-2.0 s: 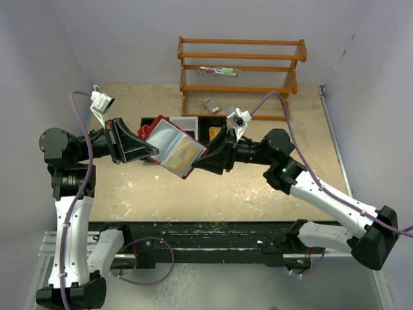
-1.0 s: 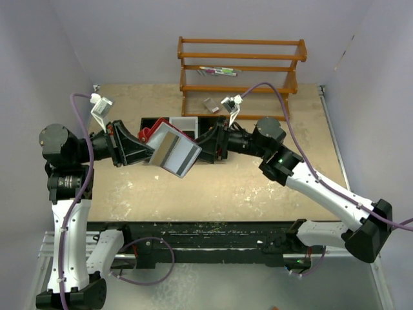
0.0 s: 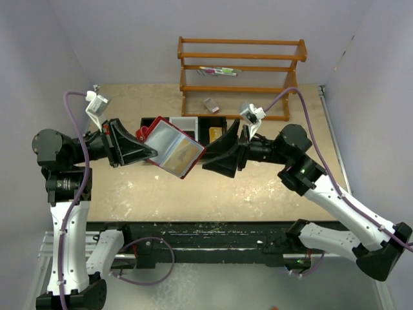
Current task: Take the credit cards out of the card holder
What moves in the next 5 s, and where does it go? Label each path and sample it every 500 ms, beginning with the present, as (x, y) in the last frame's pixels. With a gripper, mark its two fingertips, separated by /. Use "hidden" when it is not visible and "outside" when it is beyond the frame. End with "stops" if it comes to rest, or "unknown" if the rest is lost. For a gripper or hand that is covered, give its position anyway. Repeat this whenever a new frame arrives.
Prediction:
robot's right gripper: (203, 164)/(204, 148) (197, 162)/(196, 151) (197, 166)/(193, 152) (196, 162)/(195, 157) (196, 163)/(193, 152) (195, 160)/(194, 153) (199, 162)/(197, 156) (197, 158)/(196, 155) (195, 156)/(193, 147) (188, 144)/(191, 138) (187, 134)/(193, 131)

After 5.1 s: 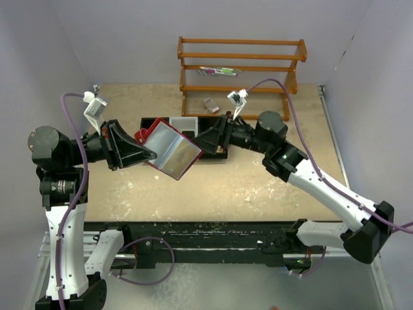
red card holder: (170, 149) (174, 153) (174, 152) (173, 151) (172, 150) (173, 146) (172, 144) (171, 145) (170, 145) (167, 144) (164, 143)
gold credit card: (181, 158) (181, 162) (182, 163) (182, 161) (182, 160) (181, 155) (180, 153) (177, 153) (175, 153) (172, 152) (169, 149)
robot's left gripper: (156, 151)/(156, 151) (156, 152)/(156, 153) (156, 153)/(156, 153) (155, 153)/(155, 153) (155, 152)/(155, 152) (156, 145)/(156, 145) (155, 144)/(155, 144) (156, 144)/(156, 144) (156, 141)/(157, 145) (152, 135)/(161, 148) (160, 148)/(161, 150)
robot's right gripper: (189, 141)/(196, 137) (201, 166)/(198, 147) (210, 178)/(201, 157) (201, 164)/(198, 152) (200, 160)/(198, 150) (200, 159)/(197, 149) (198, 150)/(197, 144) (195, 148)/(195, 140) (190, 150)/(190, 149) (183, 145)/(184, 144) (177, 147)/(178, 145)

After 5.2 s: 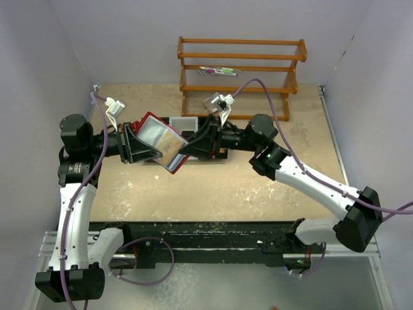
red card holder: (163, 142) (162, 141) (161, 138) (159, 134) (158, 131) (163, 125) hidden hidden (175, 147) (163, 143) (151, 139)
gold credit card: (168, 148) (167, 147) (166, 145) (165, 141) (163, 136) (167, 127) hidden hidden hidden hidden hidden
robot's left gripper: (162, 151)/(162, 152) (160, 152)/(160, 152) (160, 149)/(160, 150) (159, 146)/(159, 146) (159, 143)/(159, 150) (141, 132)/(157, 145) (140, 141)/(157, 153) (140, 142)/(157, 154) (142, 142)/(159, 153) (145, 140)/(160, 153) (134, 140)/(153, 153)
robot's right gripper: (179, 151)/(179, 147) (179, 155)/(178, 151) (179, 152)/(178, 150) (176, 143)/(177, 141) (173, 139)/(173, 138) (181, 128)/(183, 127) (194, 141)/(197, 140) (196, 146)/(197, 144) (195, 150)/(197, 149) (173, 134)/(175, 133) (158, 143)/(160, 142)

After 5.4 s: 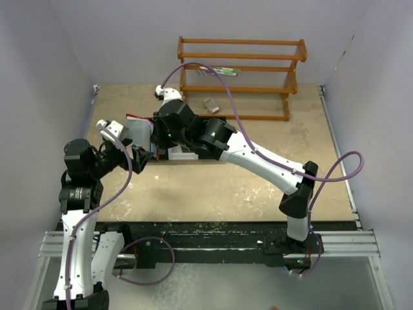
red card holder: (142, 136) (144, 135) (149, 142) (161, 145) (165, 143) (167, 147) (173, 147) (171, 150) (169, 152) (173, 154) (174, 152)
gold credit card: hidden hidden (141, 140) (152, 140) (152, 139) (152, 144) (160, 145) (158, 147) (155, 150) (159, 152) (159, 152)
robot's left gripper: (133, 140)/(153, 152) (129, 140)/(148, 149) (121, 138)/(141, 145) (134, 138)/(154, 147) (153, 144)/(164, 154) (157, 142)/(162, 155) (158, 143)/(161, 149) (159, 143)/(161, 147) (160, 143)/(161, 146) stops
robot's right gripper: (152, 138)/(154, 137) (151, 140)/(154, 139) (158, 147)/(160, 147) (170, 152)/(172, 151) (181, 148)/(183, 146) (182, 152)/(183, 150) (190, 152)/(191, 150) (188, 154)/(189, 153) (186, 156)/(187, 155) (191, 156)/(191, 155) (196, 156)/(199, 147)

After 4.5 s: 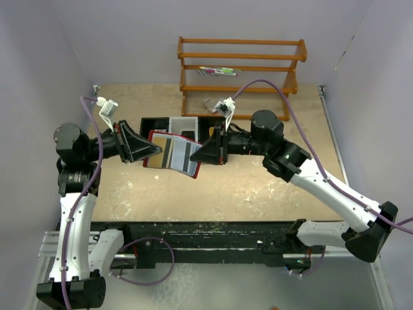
red card holder: (173, 154) (174, 152) (171, 145) (169, 143) (169, 142) (169, 143) (168, 144) (166, 144) (162, 144) (158, 144) (155, 145)
gold credit card: (159, 152) (159, 152) (158, 147) (158, 144) (158, 143) (158, 145) (165, 149) (178, 145) (197, 141) (206, 141) (216, 141)
robot's left gripper: (161, 146)/(161, 147) (161, 146)/(161, 146) (159, 140)/(159, 140) (159, 138)/(159, 138) (159, 136)/(159, 136) (159, 138)/(159, 138) (159, 140)/(159, 140) (159, 140)/(159, 140) (152, 128)/(152, 129) (146, 136)/(147, 136) (150, 141)/(151, 141)
robot's right gripper: (191, 156)/(191, 155) (194, 157)/(197, 148) (210, 133)/(216, 126) (175, 149)/(176, 146) (168, 151)/(167, 149) (167, 152)/(167, 152) (173, 155)/(173, 155) (181, 157)/(181, 157) (209, 138)/(209, 138) (226, 130)/(226, 130) (222, 134)/(222, 134)

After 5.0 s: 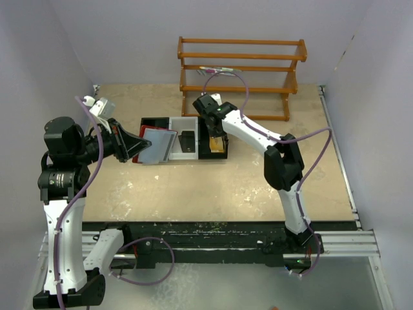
red card holder: (155, 145) (156, 144) (157, 144) (159, 145) (163, 155) (169, 167) (175, 148) (176, 135) (170, 134) (162, 134) (150, 145)
robot's left gripper: (150, 141)/(151, 141) (151, 139)/(151, 139) (151, 139)/(152, 139) (154, 141)/(154, 141) (158, 151)/(158, 152) (159, 159)/(159, 160) (154, 145)/(160, 163) (156, 145)/(162, 160) (158, 146)/(159, 149) (153, 138)/(154, 139) (139, 148)/(141, 149)
robot's right gripper: (222, 134)/(222, 134) (218, 138)/(221, 137) (207, 131)/(218, 129) (200, 121)/(215, 105) (175, 157)/(174, 132) (164, 162)/(163, 161) (181, 139)/(181, 139) (180, 123)/(180, 123) (169, 125)/(169, 125) (178, 128)/(187, 121) (183, 140)/(199, 120)

